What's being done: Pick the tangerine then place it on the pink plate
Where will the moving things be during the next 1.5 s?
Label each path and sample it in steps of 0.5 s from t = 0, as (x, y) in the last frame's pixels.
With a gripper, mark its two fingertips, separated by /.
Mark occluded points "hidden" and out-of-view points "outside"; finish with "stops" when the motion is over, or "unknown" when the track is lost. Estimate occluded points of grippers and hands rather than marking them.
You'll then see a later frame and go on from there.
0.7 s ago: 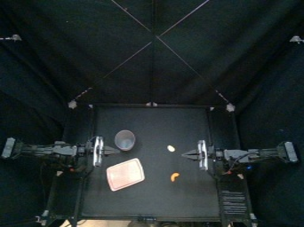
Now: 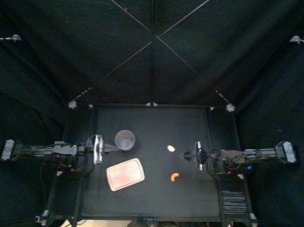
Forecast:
right gripper: (180, 154)/(180, 157) (177, 154)/(178, 168) (172, 168)/(177, 181) (169, 174)/(175, 187)

